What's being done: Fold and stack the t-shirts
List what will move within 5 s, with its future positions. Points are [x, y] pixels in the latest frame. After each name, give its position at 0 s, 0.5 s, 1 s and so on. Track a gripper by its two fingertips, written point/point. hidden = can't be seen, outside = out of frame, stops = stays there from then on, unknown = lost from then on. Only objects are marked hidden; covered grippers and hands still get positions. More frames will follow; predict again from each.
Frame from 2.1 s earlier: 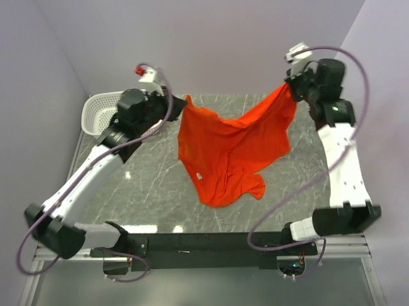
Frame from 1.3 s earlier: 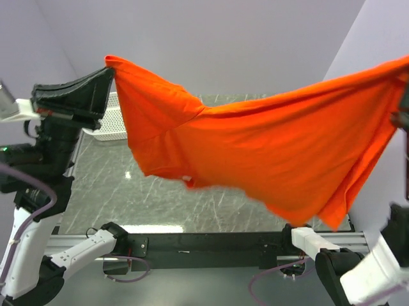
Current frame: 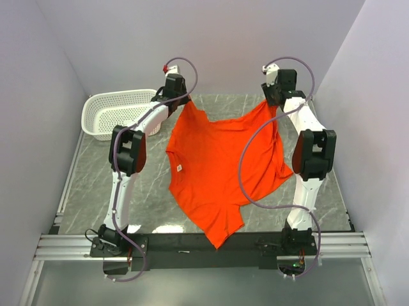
orange t-shirt: [225, 166] [224, 167] [224, 167] [228, 166] [233, 165] [235, 165] [236, 169] [240, 173] [246, 176] stops
robot's left gripper: [187, 98]/[187, 98] [171, 102]/[183, 98] [167, 188]/[176, 180] [176, 196]/[186, 189] [180, 206]/[190, 202] [186, 207]/[198, 204] [181, 215]/[181, 215] [173, 219]/[179, 218] [178, 130]/[187, 126] [193, 110]/[201, 108] [197, 114]/[203, 112]
robot's right gripper: [269, 101]/[276, 98] [278, 143]/[289, 138] [277, 171]/[283, 169] [311, 173]/[311, 173] [316, 176]/[330, 173] [281, 195]/[286, 186] [286, 193]/[286, 193] [297, 217]/[298, 206] [286, 153]/[295, 151] [286, 140]/[294, 141] [285, 140]/[293, 141]

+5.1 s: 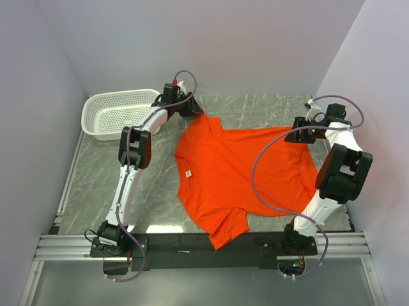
orange t-shirt: [246, 176] [246, 175] [246, 174] [246, 174] [246, 174] [246, 173] [246, 173] [246, 173] [239, 165] [245, 120] [247, 92]
robot's left gripper: [197, 115]/[203, 113] [201, 114]/[201, 114] [199, 108]/[199, 108] [200, 110]/[200, 110] [199, 109]/[199, 109] [199, 109]/[199, 109] [199, 109]/[199, 109] [198, 109]/[198, 109] [189, 99]/[189, 99] [174, 64]/[174, 64] [97, 12]/[97, 12]
robot's right gripper: [285, 140]/[293, 141] [290, 131]/[299, 132] [299, 127]/[305, 129] [296, 129]/[302, 131] [298, 130]/[300, 131] [299, 130]/[306, 131] [299, 128]/[304, 129] [298, 129]/[298, 129] [296, 125]/[296, 125] [323, 78]/[323, 78] [402, 40]/[402, 40]

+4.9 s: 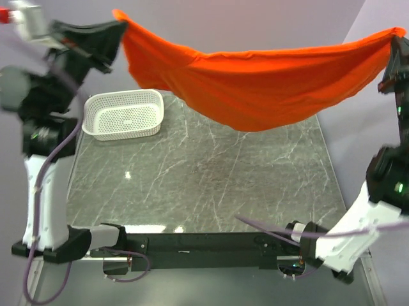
orange t-shirt: [252, 78] [235, 127] [227, 155] [224, 168] [225, 152] [225, 152] [225, 153] stops
robot's left gripper: [124, 20]/[124, 20] [105, 23]/[105, 23] [173, 84]/[173, 84] [183, 94]/[183, 94] [183, 94]/[183, 94] [183, 98]/[183, 98] [182, 104]/[182, 104] [181, 105]/[181, 105] [181, 109]/[181, 109] stops
robot's right gripper: [396, 33]/[396, 33] [394, 43]/[394, 43] [305, 121]/[305, 121] [289, 119]/[289, 119] [291, 115]/[291, 115] [291, 116]/[291, 116] [292, 115]/[292, 115] [293, 115]/[293, 115] [293, 116]/[293, 116] [294, 115]/[294, 115] [297, 127]/[307, 128]

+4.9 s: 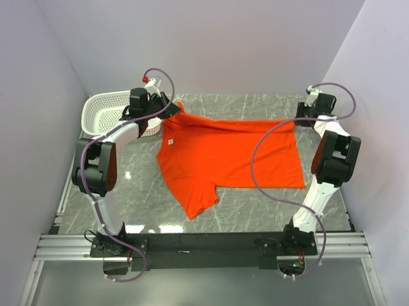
robot's left gripper: [181, 109]/[181, 109] [180, 113]/[180, 113] [180, 120]/[180, 120] [180, 135]/[185, 134] [168, 133]/[177, 130] [177, 136]/[186, 136] [182, 138]/[190, 139] [183, 137]/[190, 138] [182, 140]/[189, 141] [184, 141]/[186, 141] [185, 136]/[185, 136]
robot's right gripper: [295, 121]/[302, 122] [296, 135]/[307, 135] [291, 136]/[302, 135] [291, 136]/[301, 135] [276, 136]/[287, 134] [266, 138]/[275, 134] stops

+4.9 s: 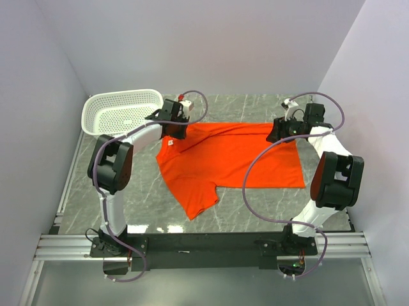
robot's left gripper: [185, 136]/[185, 136] [190, 149]/[190, 149] [187, 150]/[195, 155] [190, 136]/[200, 139] [197, 140]/[200, 141] [202, 148]/[202, 148] [210, 159]/[217, 162] [166, 138]/[179, 138] [145, 147]/[160, 146] stops
robot's right gripper: [267, 139]/[276, 136] [268, 139]/[277, 136] [270, 139]/[279, 136] [270, 139]/[279, 136] [270, 139]/[279, 136] [271, 139]/[280, 136] [273, 139]/[282, 136] [281, 131]/[291, 131] [289, 123]/[296, 124] [287, 124]/[292, 126] [288, 128]/[288, 128]

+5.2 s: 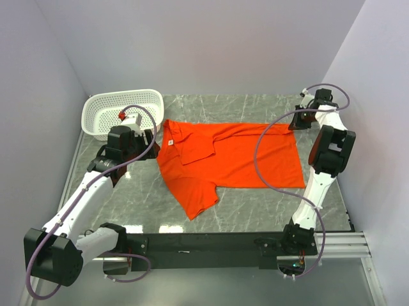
robot's left gripper: [144, 148]/[159, 147] [144, 148]/[159, 147] [144, 148]/[159, 147] [145, 148]/[160, 148] [145, 148]/[160, 148] [145, 148]/[160, 148] [145, 148]/[160, 148] [145, 149]/[160, 148] [146, 149]/[161, 148] [163, 155]/[175, 151] [169, 134]/[179, 130]
robot's right gripper: [289, 129]/[289, 129] [295, 141]/[302, 141] [293, 125]/[300, 125] [290, 128]/[296, 129] [290, 129]/[294, 129] [291, 131]/[291, 131] [294, 134]/[294, 134] [295, 144]/[295, 144] [295, 144]/[301, 144] [294, 128]/[302, 129] [288, 131]/[296, 134]

